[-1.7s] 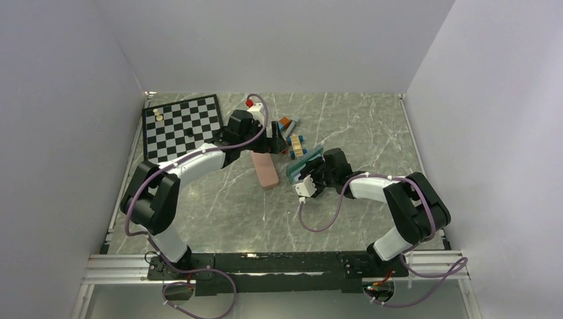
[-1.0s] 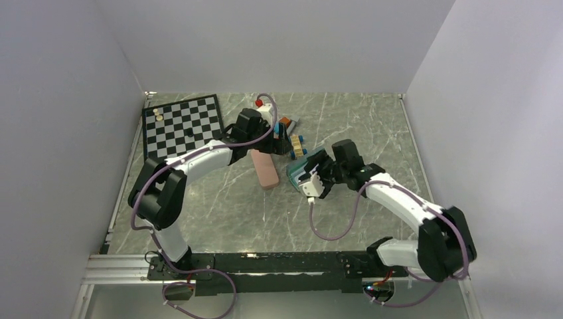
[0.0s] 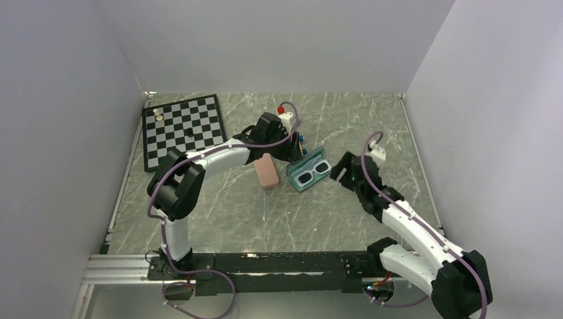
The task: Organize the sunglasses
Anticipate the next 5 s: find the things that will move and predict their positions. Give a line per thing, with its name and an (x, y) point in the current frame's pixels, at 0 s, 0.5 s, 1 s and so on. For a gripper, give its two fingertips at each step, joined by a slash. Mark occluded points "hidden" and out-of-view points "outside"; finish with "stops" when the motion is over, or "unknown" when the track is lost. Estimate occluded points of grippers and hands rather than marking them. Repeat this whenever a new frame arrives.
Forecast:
robot's left gripper: (292, 155)/(302, 158) (295, 161)/(303, 164) (297, 162)/(304, 164) (300, 164)/(309, 169) (301, 166)/(316, 175) (299, 165)/(315, 174) (295, 165)/(311, 171) (295, 167)/(303, 169) (294, 165)/(299, 166) (300, 169)/(305, 172) (301, 170)/(307, 174)
robot's right gripper: (334, 168)/(351, 177) (323, 181)/(329, 187) (315, 177)/(318, 179) (314, 176)/(316, 178) stops

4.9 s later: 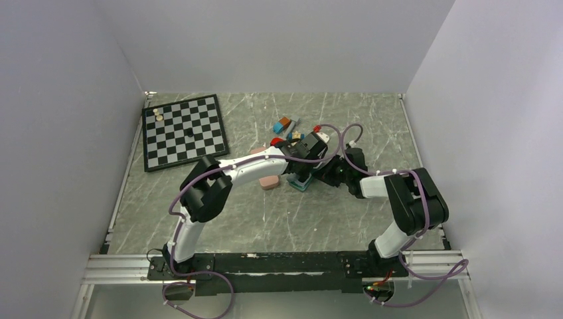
teal glasses case: (306, 172) (309, 174) (312, 175) (314, 177) (315, 177) (316, 178) (315, 177) (313, 179) (308, 181) stops
robot's left gripper: (301, 170)/(306, 173) (311, 177)/(319, 184) (310, 177)/(317, 181) (308, 176)/(316, 180) (310, 180)/(322, 186) (303, 155)/(321, 166) (256, 170)/(278, 173) (218, 186)/(242, 185) (220, 185)/(243, 184) (211, 181)/(235, 177) (195, 176)/(218, 167)
robot's right gripper: (313, 175)/(314, 176) (311, 174)/(311, 174) (315, 177)/(316, 178) (328, 160)/(341, 169) (337, 162)/(356, 173) (356, 154)/(376, 167) (315, 170)/(337, 176) (306, 174)/(314, 175) (296, 170)/(311, 177) (345, 145)/(367, 157) (370, 148)/(394, 162)

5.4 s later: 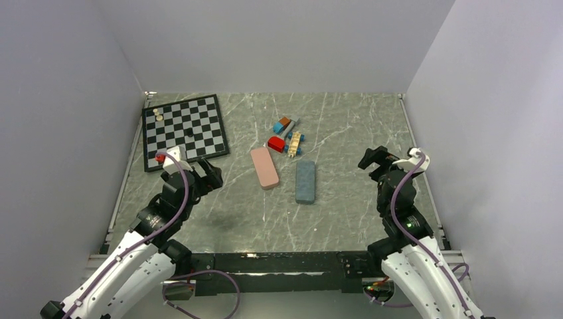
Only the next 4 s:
robot's left gripper: (195, 177)/(219, 169) (201, 175)/(224, 168) (206, 171)/(230, 166) (207, 171)/(231, 166) (205, 171)/(229, 165) (204, 170)/(228, 165) (204, 171)/(228, 165) (210, 164)/(234, 158) (209, 161)/(233, 155)

